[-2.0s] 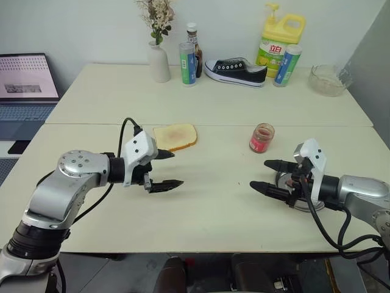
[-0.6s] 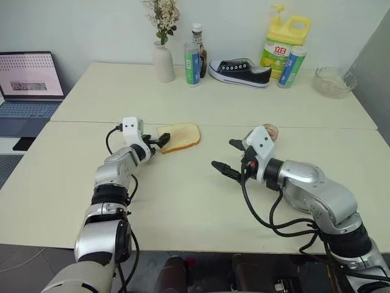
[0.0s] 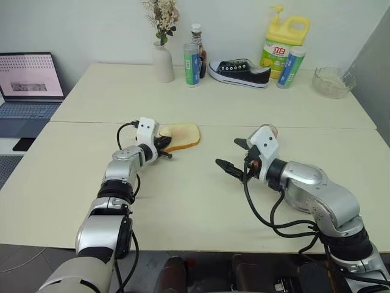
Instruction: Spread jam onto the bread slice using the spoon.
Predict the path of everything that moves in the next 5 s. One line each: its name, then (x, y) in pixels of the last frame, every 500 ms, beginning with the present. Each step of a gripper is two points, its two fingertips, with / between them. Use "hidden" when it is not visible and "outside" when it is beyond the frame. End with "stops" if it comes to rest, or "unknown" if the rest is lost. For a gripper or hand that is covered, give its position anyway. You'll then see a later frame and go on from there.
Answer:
bread slice: (179, 137) (202, 143) (215, 164) (226, 181) stops
left gripper: (169, 139)/(171, 139) (193, 137)/(194, 139) (208, 154)/(210, 156) (222, 168)/(224, 170) (215, 150)/(214, 170) (199, 136)/(199, 163) (235, 156)/(238, 189) (245, 154)/(250, 187) (244, 154)/(249, 187) stops
right gripper: (234, 140)/(215, 161) (260, 151)/(245, 173) (263, 162)/(248, 185) (265, 172)/(252, 195) (269, 172)/(254, 194) (300, 166)/(280, 183) (353, 191)/(351, 193) (327, 174)/(325, 176) stops

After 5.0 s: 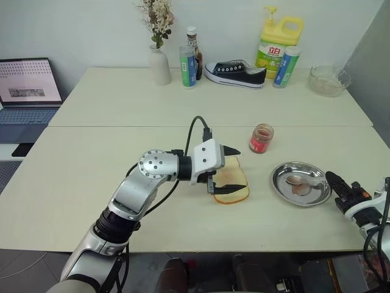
metal spoon: (310, 179) (309, 181) (309, 182) (309, 181) (303, 174) (292, 174) (299, 137) (277, 114) (276, 116) (267, 128) (265, 130)
left gripper: (241, 153)/(247, 186) (241, 153)/(247, 186) (241, 153)/(246, 186) (241, 153)/(246, 186) (238, 151)/(244, 184) (237, 151)/(243, 184) (229, 142)/(236, 174) (222, 126)/(231, 156) (218, 125)/(229, 153) stops
right gripper: (328, 173)/(326, 176) (328, 174)/(327, 179) (329, 177)/(328, 182) (332, 176)/(331, 181) (328, 162)/(328, 165) (310, 157)/(309, 161) (322, 118)/(322, 121) (288, 91)/(287, 94) (283, 95)/(282, 98) (267, 114)/(266, 116) (263, 115)/(262, 118)

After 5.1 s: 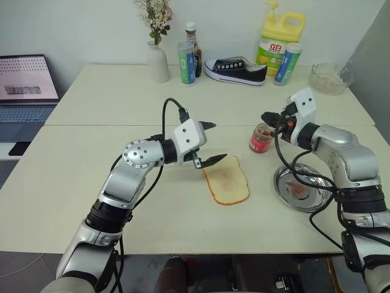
metal spoon: (265, 130) (267, 131) (269, 132) (272, 132) (273, 130) (274, 127) (277, 123) (282, 120) (278, 121) (238, 142) (231, 163)
left gripper: (216, 125)/(227, 154) (216, 125)/(227, 154) (215, 126)/(226, 154) (214, 126)/(225, 154) (215, 125)/(225, 154) (215, 125)/(225, 154) (216, 124)/(225, 153) (217, 120)/(227, 149) (214, 122)/(222, 153) (194, 157)/(198, 188) (190, 172)/(195, 204)
right gripper: (263, 115)/(261, 118) (269, 115)/(268, 118) (275, 116)/(275, 119) (282, 117)/(282, 120) (285, 114)/(284, 118) (288, 110)/(287, 114) (295, 107)/(294, 110) (302, 106)/(302, 109) (300, 107)/(299, 110) (253, 119)/(252, 122) (235, 141)/(234, 144)

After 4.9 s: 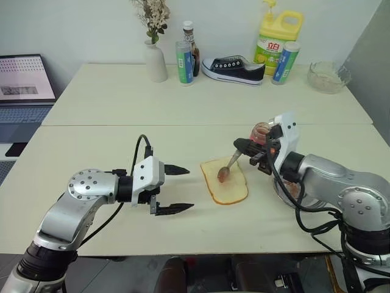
metal spoon: (230, 164) (232, 162) (231, 171) (232, 174) (239, 176) (237, 156) (237, 164) (232, 165) (236, 166) (242, 154) (309, 163)
left gripper: (190, 172)/(194, 204) (192, 169)/(197, 202) (194, 164)/(199, 196) (195, 163)/(200, 196) (196, 163)/(201, 196) (196, 162)/(201, 194) (196, 161)/(201, 193) (199, 159)/(204, 192) (200, 160)/(205, 192) (201, 149)/(204, 182) (244, 151)/(241, 186)
right gripper: (235, 142)/(234, 145) (238, 142)/(237, 144) (245, 155)/(245, 158) (247, 157)/(246, 159) (256, 159)/(255, 162) (255, 139)/(254, 142) (252, 146)/(251, 149) (247, 148)/(246, 151) (252, 149)/(251, 151) (261, 136)/(260, 139) (335, 150)/(334, 153)

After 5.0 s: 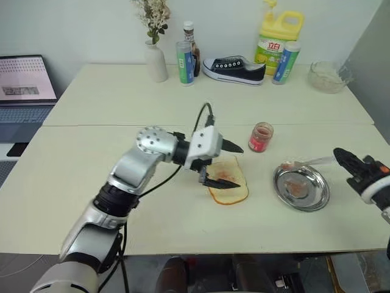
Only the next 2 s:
metal spoon: (309, 163) (317, 179) (316, 183) stops
left gripper: (244, 151)/(241, 186) (254, 161)/(250, 195) (252, 162)/(249, 195) (246, 162)/(244, 194) (186, 146)/(189, 175)
right gripper: (335, 150)/(334, 153) (342, 168)/(342, 172) (340, 171)/(338, 180) (349, 167)/(355, 181) (321, 165)/(303, 183)

